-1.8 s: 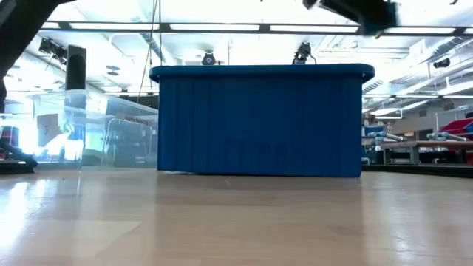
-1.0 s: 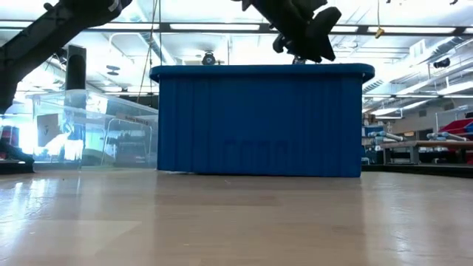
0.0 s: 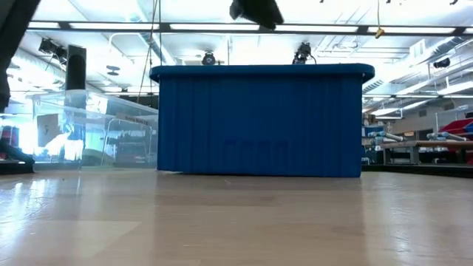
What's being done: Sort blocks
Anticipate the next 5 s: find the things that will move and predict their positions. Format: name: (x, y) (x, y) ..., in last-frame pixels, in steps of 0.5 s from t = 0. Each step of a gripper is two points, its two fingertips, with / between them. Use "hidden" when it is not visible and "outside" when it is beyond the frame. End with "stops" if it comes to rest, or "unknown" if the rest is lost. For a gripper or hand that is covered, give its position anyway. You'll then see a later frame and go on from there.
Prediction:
gray divider panel: hidden hidden hidden hidden hidden hidden hidden (276, 77) (316, 80) (342, 95) (351, 110)
robot's left gripper: (274, 26)/(281, 20) (259, 33)/(265, 28) (244, 19)/(252, 12) (233, 19)/(240, 17) (231, 23)/(237, 24) (227, 29)/(233, 30) stops
robot's right gripper: outside (345, 15)/(349, 26) (301, 28)/(306, 31) (276, 70)/(281, 70) (276, 107)/(277, 108) (277, 102)/(277, 102) (276, 71)/(276, 71) (278, 31)/(278, 31) (316, 38)/(316, 38) (335, 75)/(335, 75) (345, 91)/(345, 91)

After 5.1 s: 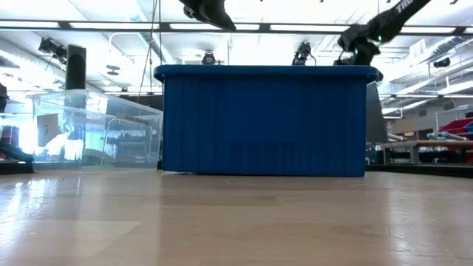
large blue plastic bin: (264, 120) (264, 120) (264, 120) (264, 120) (264, 120) (264, 120) (264, 120) (264, 120) (268, 120) (278, 119) (284, 118)
gray divider panel: (352, 113) (348, 130) (349, 141) (354, 152) hidden hidden hidden hidden hidden hidden hidden
gray ribbed divider panel: hidden hidden hidden hidden hidden hidden hidden hidden hidden (320, 71) (329, 59)
robot's right gripper: (347, 98)/(347, 98) (350, 106)/(351, 106) (348, 119)/(348, 118) (343, 119)/(349, 118) (330, 93)/(339, 91) (296, 78)/(306, 83) (295, 99)/(304, 102) (294, 111)/(299, 112) (295, 98)/(295, 98) (297, 59)/(297, 59) (321, 34)/(322, 34)

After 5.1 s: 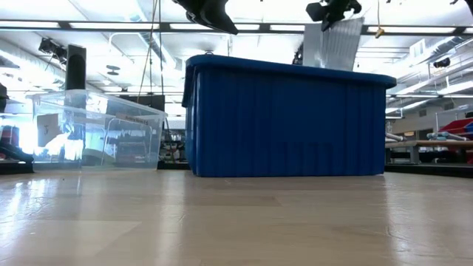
gray ribbed divider panel: (330, 56) (343, 89) (356, 121) (365, 136) (370, 139) (374, 156) hidden hidden hidden hidden hidden
robot's left gripper: (231, 31)/(237, 32) (231, 31)/(237, 32) (231, 31)/(237, 32) (231, 31)/(237, 32) (231, 32)/(237, 32) (231, 32)/(237, 33) (232, 34)/(238, 33) (241, 30)/(243, 24) (241, 54)/(244, 45) (239, 83)/(241, 81) (233, 69)/(234, 69)
robot's right gripper: (324, 31)/(324, 31) (332, 42)/(332, 42) (331, 91)/(332, 90) (327, 95)/(327, 95) (326, 106)/(326, 106) (321, 116)/(326, 114) (315, 77)/(326, 74) (320, 10)/(318, 20) (359, 60)/(348, 68) (358, 90)/(349, 93) (352, 82)/(347, 82)

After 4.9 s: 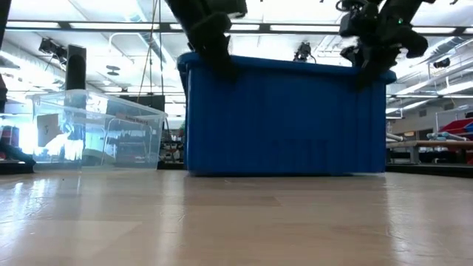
large blue plastic bin: (285, 116) (286, 90) (287, 72) (290, 63) (294, 55) (302, 44) (308, 51) (314, 72) (322, 99) (318, 103) (318, 103)
robot's left gripper: (234, 78)/(236, 78) (234, 27)/(235, 26) outside outside outside outside outside outside (246, 59)/(245, 59) (250, 4)/outside (178, 34)/(182, 34)
robot's right gripper: (354, 90)/(350, 90) (348, 42)/(345, 42) (345, 5)/(343, 6) outside outside outside outside (398, 3)/(392, 6) (412, 62)/(400, 65) outside (321, 15)/(320, 21)

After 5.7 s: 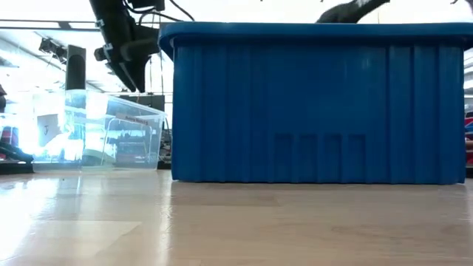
robot's left gripper: (135, 91)/(144, 93) (137, 84)/(147, 82) (125, 84)/(137, 84) (94, 105)/(106, 104) (162, 78)/(172, 66) (182, 37)/(189, 28) (213, 28)/(222, 26) (225, 39)/(232, 42) (219, 38)/(225, 40) (179, 52)/(185, 54) (146, 74)/(154, 73)
robot's right gripper: (296, 117)/(303, 117) (304, 147)/(311, 149) (304, 149)/(308, 150) (304, 149)/(307, 150) (295, 109)/(298, 111) (237, 44)/(240, 49) (229, 27)/(232, 35) (227, 24)/(230, 33) (230, 19)/(234, 33) (266, 40)/(272, 47) (270, 99)/(276, 103)

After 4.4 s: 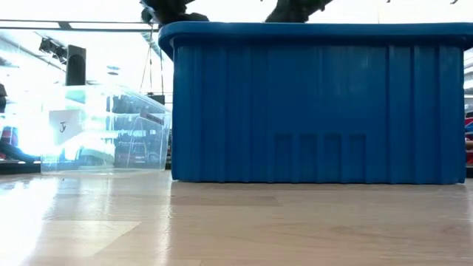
blue block: hidden hidden hidden hidden hidden hidden hidden (245, 11) hidden hidden (146, 51)
robot's left gripper: (191, 46)/(197, 49) (149, 71)/(155, 71) (144, 74)/(159, 73) (145, 74)/(159, 72) (145, 74)/(159, 72) (145, 73)/(160, 72) (199, 28)/(210, 24) outside outside (228, 1)/(236, 2) (170, 31)/(178, 31)
robot's right gripper: (262, 27)/(267, 35) (268, 88)/(274, 93) (277, 134)/(286, 136) (276, 155)/(284, 156) (266, 155)/(275, 156) (271, 160)/(275, 161) (250, 63)/(253, 69) outside/(241, 5) outside outside outside/(255, 6)

